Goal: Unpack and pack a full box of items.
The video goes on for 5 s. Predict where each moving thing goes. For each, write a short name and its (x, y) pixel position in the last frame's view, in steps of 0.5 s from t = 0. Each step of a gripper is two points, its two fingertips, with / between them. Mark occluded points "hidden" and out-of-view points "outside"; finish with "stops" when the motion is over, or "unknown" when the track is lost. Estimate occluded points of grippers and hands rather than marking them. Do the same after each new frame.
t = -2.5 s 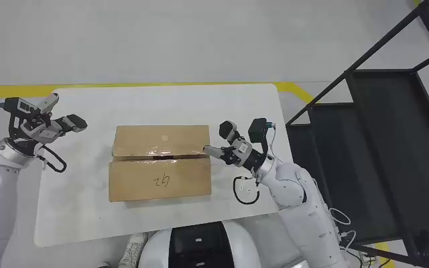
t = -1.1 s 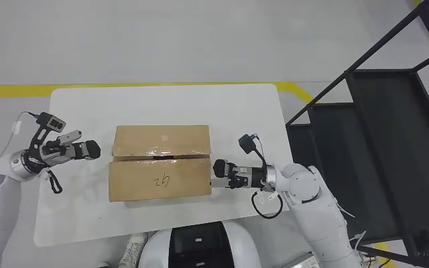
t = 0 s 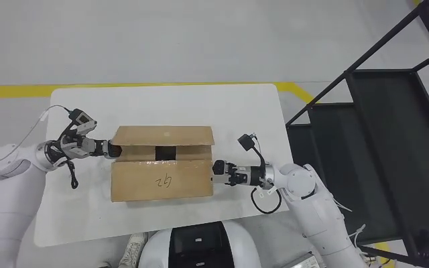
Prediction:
brown cardboard box: (163, 163) (163, 163) (163, 163) (163, 163) (163, 163) (160, 153) stops
blue spray can with red cap: hidden hidden (158, 186) (158, 186) (158, 186) (156, 177) stops
small white ring: hidden hidden (162, 165) (162, 165) (162, 165) (158, 155) stops
small dark metal part: hidden hidden (175, 157) (175, 157) (175, 157) (170, 146) (170, 146) (170, 146) (170, 146) (170, 146) hidden
robot's left gripper: (123, 147)/(93, 122) (131, 125)/(97, 92) (132, 105)/(106, 71) (130, 100)/(123, 71) (131, 100)/(133, 74) (130, 90)/(131, 63) (111, 87)/(89, 57) (99, 132)/(78, 106) (103, 141)/(83, 116) (97, 135)/(71, 111) (86, 115)/(42, 90)
robot's right gripper: (212, 180)/(214, 168) (209, 179)/(210, 167) (206, 215)/(200, 194) (192, 249)/(195, 224) (179, 241)/(192, 214) (173, 223)/(189, 199) (169, 229)/(178, 202) (148, 176)/(169, 167) (147, 175)/(168, 167) (131, 171)/(158, 171) (87, 183)/(114, 173)

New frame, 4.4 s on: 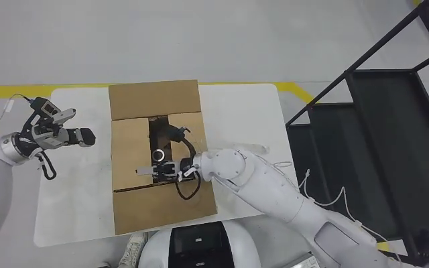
robot's left gripper: (97, 134)/(71, 110) (89, 120)/(53, 96) (86, 117)/(41, 90) (89, 130)/(68, 101) (103, 142)/(99, 115) (99, 129)/(88, 104) (153, 134)/(154, 112) (171, 138)/(184, 120) (189, 137)/(193, 116) (192, 147)/(193, 124) (153, 146)/(145, 128)
robot's right gripper: (136, 171)/(161, 170) (98, 180)/(123, 172) (55, 199)/(90, 185) (69, 193)/(97, 183) (141, 184)/(151, 175) (181, 191)/(182, 180) (196, 193)/(197, 184) (196, 195)/(197, 188) (174, 209)/(180, 199) (179, 193)/(193, 184) (206, 172)/(228, 178)

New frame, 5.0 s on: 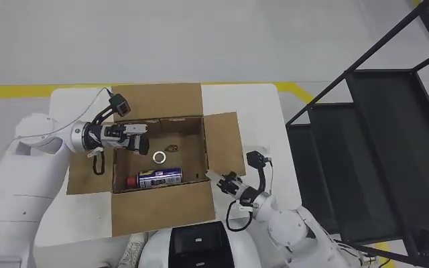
robot's left gripper: (153, 146)/(145, 128) (118, 148)/(100, 126) (107, 151)/(78, 136) (109, 154)/(81, 141) stops
robot's right gripper: (206, 172)/(228, 178) (200, 166)/(225, 172) (154, 169)/(191, 160) (144, 166)/(184, 153) (144, 166)/(184, 153) (144, 166)/(184, 153) (146, 168)/(184, 148) (158, 181)/(179, 145) (158, 181)/(179, 145) (158, 181)/(179, 145) (162, 179)/(175, 140)

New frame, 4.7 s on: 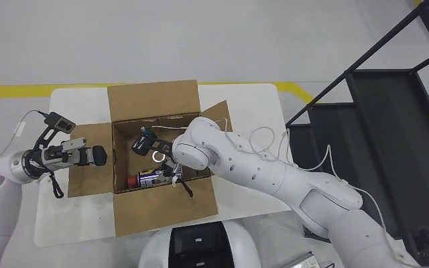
blue spray can with red cap: (156, 178) (156, 178) (156, 179) (156, 180) (157, 182) (157, 180) (156, 176) (156, 168) (165, 170) (167, 173) (166, 174)
robot's left gripper: (109, 154)/(81, 141) (109, 154)/(81, 141) (107, 151)/(78, 137) (62, 139)/(17, 119) stops
robot's right gripper: (158, 181)/(179, 145) (166, 183)/(172, 144) (165, 188)/(168, 151) (164, 192)/(165, 155) (165, 193)/(168, 158) (168, 188)/(170, 168) (168, 186)/(170, 168) (162, 175)/(165, 156) (177, 180)/(181, 162) (170, 189)/(178, 155) (166, 191)/(176, 157)

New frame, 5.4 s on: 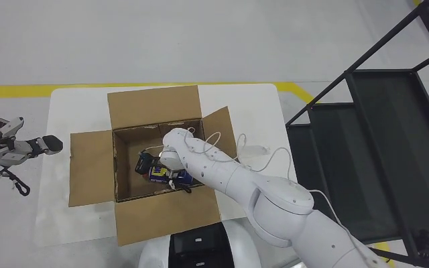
blue spray can with red cap: (166, 175) (160, 165) (168, 159) (170, 156) (186, 143) (214, 122) (234, 116) (260, 115) (275, 132) (276, 131) (291, 129)
robot's right gripper: (168, 188)/(175, 165) (163, 176)/(168, 157) (162, 169)/(170, 148) (169, 169)/(177, 147) (172, 160)/(180, 135) (207, 137)/(221, 112) (207, 136)/(221, 112) (257, 125)/(275, 106) (261, 136)/(277, 126) (262, 135)/(278, 125) (278, 129)/(294, 125)

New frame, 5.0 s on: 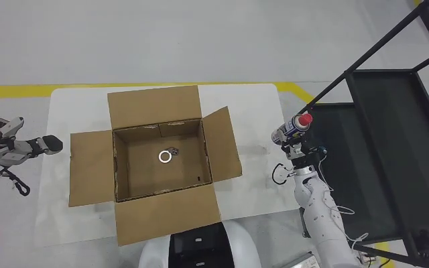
blue spray can with red cap: (291, 129) (287, 130) (283, 130) (282, 133) stops
robot's right gripper: (278, 129)/(294, 125) (276, 128)/(292, 125) (272, 127)/(288, 125) (269, 132)/(286, 129) (273, 133)/(303, 127) (272, 136)/(308, 118) (263, 147)/(298, 121) (259, 143)/(295, 114) (213, 154)/(231, 110) (212, 155)/(229, 111) (177, 163)/(181, 115)

